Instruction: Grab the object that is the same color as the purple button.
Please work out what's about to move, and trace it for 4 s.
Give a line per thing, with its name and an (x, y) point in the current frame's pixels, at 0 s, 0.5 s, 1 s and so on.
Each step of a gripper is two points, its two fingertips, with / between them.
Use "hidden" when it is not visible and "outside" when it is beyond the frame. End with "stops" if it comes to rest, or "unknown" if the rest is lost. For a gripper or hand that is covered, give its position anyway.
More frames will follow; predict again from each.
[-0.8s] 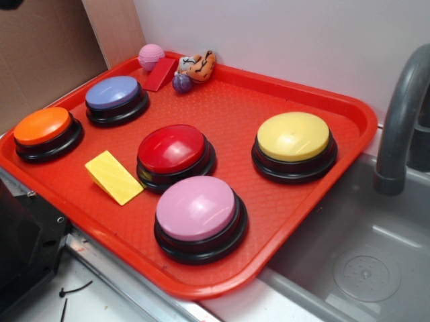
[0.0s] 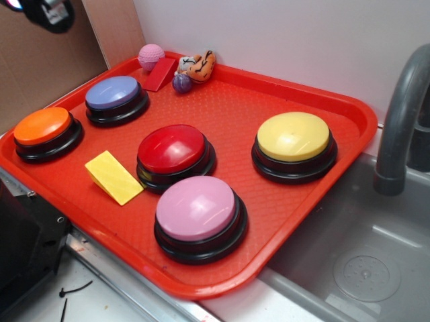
small purple ball: (182, 82) (182, 82) (182, 82) (182, 82) (182, 82) (181, 82) (179, 82) (172, 56) (167, 40)
robot's right gripper: (34, 8)/(69, 22) (105, 29)/(141, 49) (144, 47)/(180, 62) (162, 68)/(198, 79) (170, 78)/(206, 89) (176, 80)/(210, 91) (176, 85)/(198, 93) (164, 77)/(188, 82) (162, 29)/(189, 32)

